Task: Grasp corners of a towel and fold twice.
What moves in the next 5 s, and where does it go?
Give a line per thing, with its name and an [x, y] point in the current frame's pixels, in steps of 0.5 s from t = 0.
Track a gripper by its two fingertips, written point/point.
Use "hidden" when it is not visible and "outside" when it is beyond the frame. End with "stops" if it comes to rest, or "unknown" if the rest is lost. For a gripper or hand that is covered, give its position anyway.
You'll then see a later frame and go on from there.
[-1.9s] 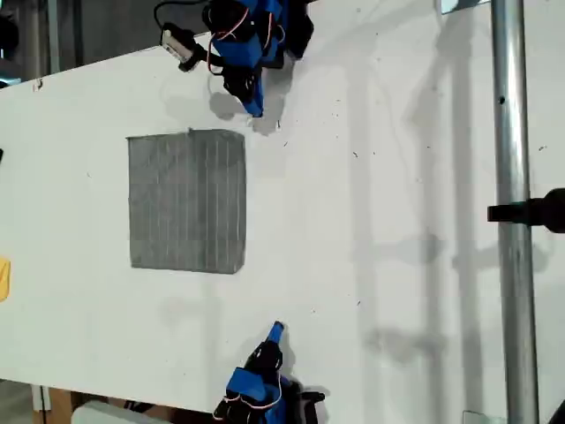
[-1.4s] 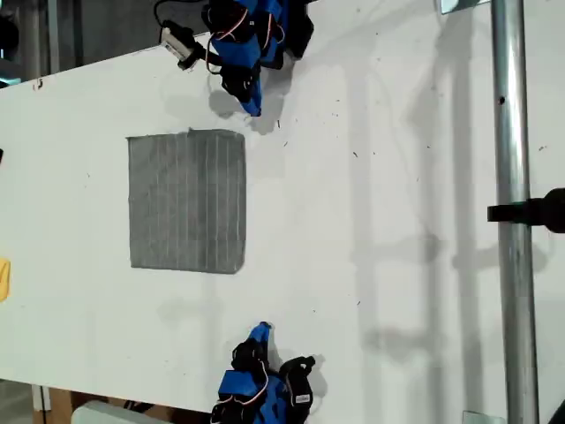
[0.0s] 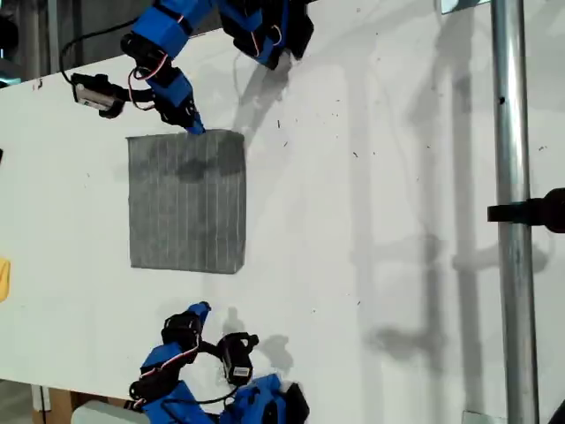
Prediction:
gray striped towel: [188, 201] [188, 201] [188, 201] [188, 201] [189, 200] [189, 199] [190, 199] [190, 199] [188, 203] [200, 216] [205, 220]
robot's left gripper: [203, 298]/[203, 298] [187, 288]/[187, 289] [188, 290]/[188, 294] [190, 290]/[191, 294] [193, 288]/[193, 293] [200, 274]/[195, 293] [223, 259]/[217, 277] [238, 263]/[232, 278] [238, 263]/[238, 264] [235, 279]/[235, 280] [239, 291]/[239, 291]
robot's right gripper: [195, 124]/[195, 124] [186, 121]/[187, 132] [200, 125]/[203, 149] [224, 119]/[227, 141] [231, 128]/[231, 129] [231, 129]/[231, 130] [231, 130]/[231, 130] [231, 130]/[231, 131] [232, 133]/[232, 134] [240, 145]/[240, 145] [237, 150]/[237, 150]

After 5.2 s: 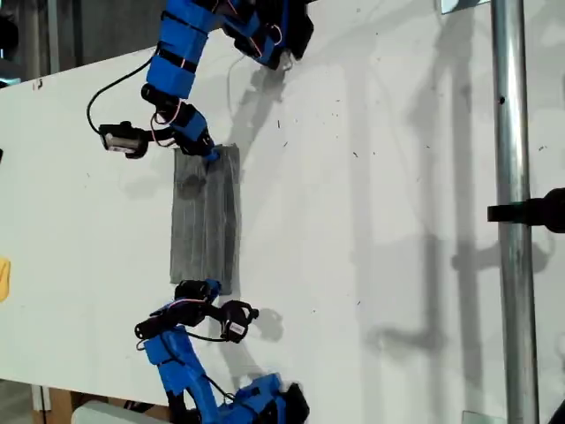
gray striped towel: [205, 218] [192, 214] [192, 216] [194, 215] [195, 214] [195, 214] [195, 215] [196, 215] [212, 159] [215, 172] [216, 177]
robot's left gripper: [220, 286]/[220, 287] [172, 281]/[172, 282] [192, 281]/[192, 282] [205, 286]/[205, 298] [192, 315]/[193, 331] [251, 324]/[251, 324] [266, 317]/[266, 317] [266, 316]/[266, 316] [267, 316]/[267, 316] [269, 320]/[269, 321] [268, 321]/[270, 325]
robot's right gripper: [214, 144]/[214, 144] [156, 142]/[156, 142] [193, 142]/[193, 143] [208, 138]/[209, 143] [189, 98]/[186, 126] [220, 89]/[208, 118] [201, 110]/[190, 139] [201, 163]/[197, 180] [206, 99]/[205, 100] [193, 172]/[188, 193] [224, 121]/[224, 121]

